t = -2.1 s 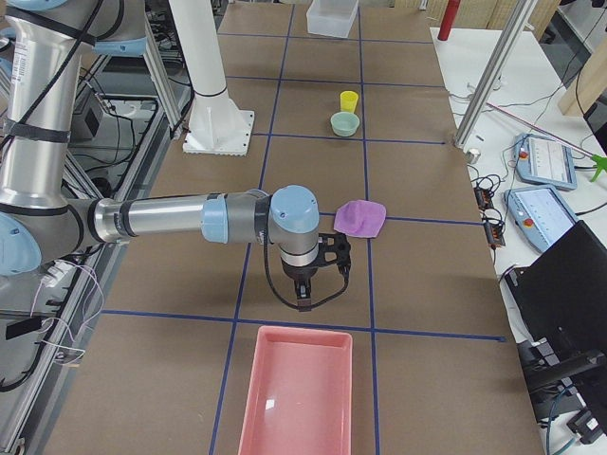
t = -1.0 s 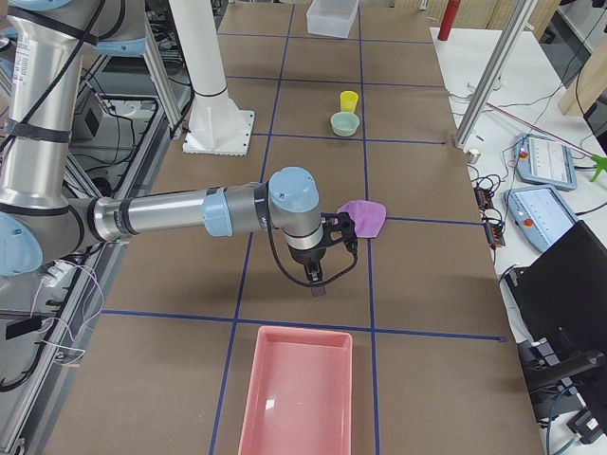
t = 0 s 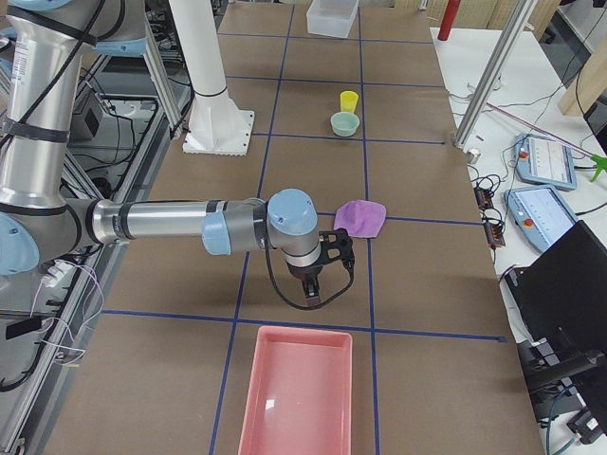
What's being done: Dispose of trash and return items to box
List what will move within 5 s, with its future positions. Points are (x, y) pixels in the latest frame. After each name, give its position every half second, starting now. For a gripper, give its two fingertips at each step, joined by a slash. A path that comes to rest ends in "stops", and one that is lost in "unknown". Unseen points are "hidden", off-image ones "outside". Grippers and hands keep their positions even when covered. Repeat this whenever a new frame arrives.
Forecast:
yellow cup: (349, 101) (349, 101) (349, 101) (349, 101) (349, 101) (349, 101) (351, 78) (353, 45) (355, 13) (346, 4) (336, 6)
robot's left gripper: outside outside (360, 31)/(355, 38) (362, 79)/(358, 88) (355, 94)/(352, 100) (353, 97)/(351, 100) (355, 84)/(355, 84) (366, 30)/(366, 30) outside outside (340, 6)/(340, 6)
robot's right gripper: (310, 271)/(317, 303) (316, 257)/(326, 288) (318, 256)/(323, 289) (320, 262)/(323, 296) stops

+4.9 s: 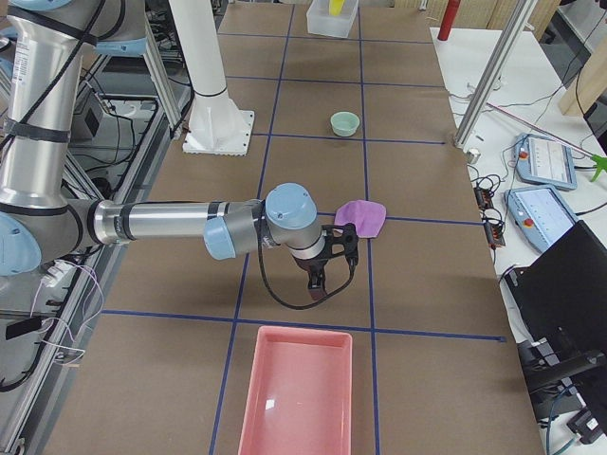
robot's left gripper: (340, 3)/(340, 3) (340, 9)/(340, 9) (341, 10)/(340, 10) (347, 7)/(344, 9) outside (362, 20)/(360, 26) (351, 66)/(349, 74) (350, 93)/(350, 102) (344, 110)/(343, 117) (345, 119)/(345, 120) (347, 114)/(347, 114)

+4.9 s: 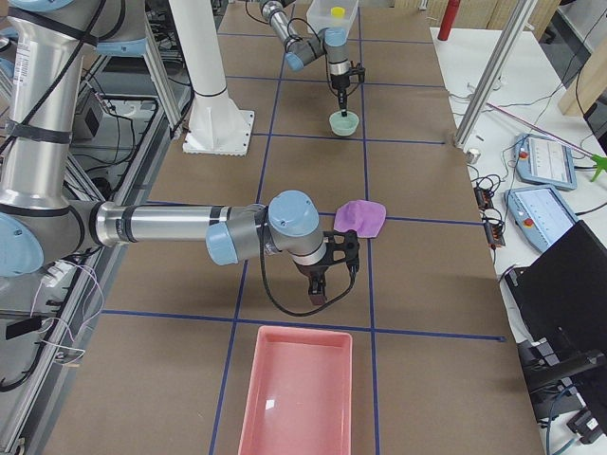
pale green bowl: (344, 123) (349, 110) (361, 51) (368, 19) hidden hidden hidden hidden (327, 2) (328, 6) (328, 10)
robot's left gripper: (346, 118)/(346, 118) (355, 90)/(355, 90) (367, 41)/(367, 41) outside outside outside outside (332, 2)/(332, 2) (333, 2)/(333, 2) (336, 0)/(334, 2) outside

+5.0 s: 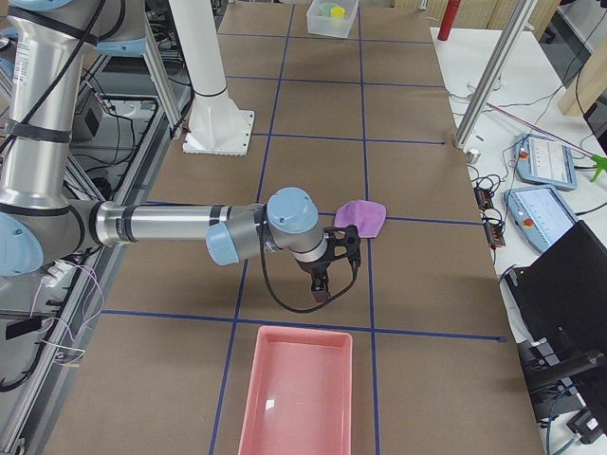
robot's left gripper: outside outside (352, 5)/(351, 11) (330, 3)/(328, 10) outside/(322, 6) stops
robot's right gripper: (326, 263)/(327, 296) (324, 263)/(326, 296) (324, 263)/(325, 297) (324, 263)/(325, 297) (332, 253)/(333, 286) (360, 216)/(359, 244) (373, 184)/(370, 206) (370, 192)/(367, 208) (366, 202)/(365, 211) (365, 201)/(364, 209) (363, 203)/(363, 206)

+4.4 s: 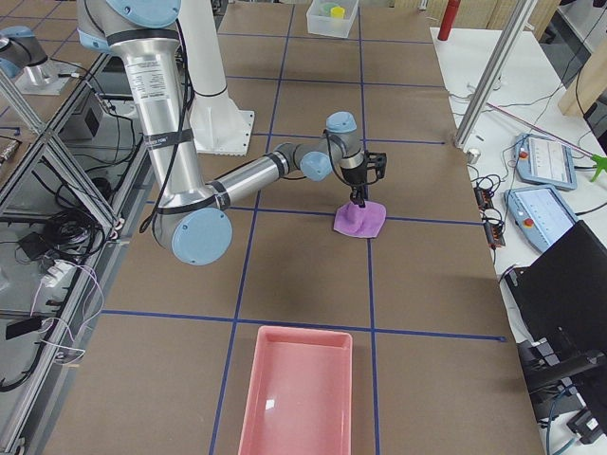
purple cloth: (360, 219) (362, 218) (364, 218) (366, 217) (337, 278) (307, 343) (281, 399) (280, 407) (284, 408) (288, 407) (289, 407)
robot's right gripper: (365, 201)/(364, 209) (364, 203)/(363, 207) (363, 196)/(363, 197) (369, 202)/(369, 203) (353, 254)/(353, 255) (309, 327)/(309, 328) (285, 389)/(285, 390) (282, 403)/(282, 404) (299, 381)/(300, 393) (324, 318)/(326, 354) (326, 272)/(324, 306)

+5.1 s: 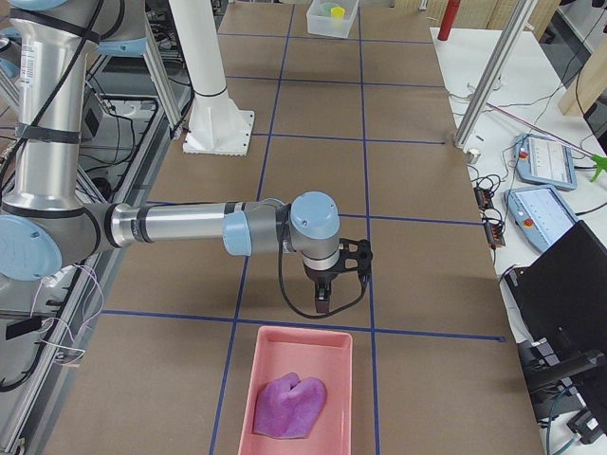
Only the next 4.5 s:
robot's right gripper: (321, 270)/(319, 302) (312, 274)/(315, 304) (298, 274)/(305, 304) (298, 285)/(301, 319) (296, 298)/(296, 333) (299, 286)/(298, 321) (300, 284)/(300, 319) (301, 280)/(301, 315) stops

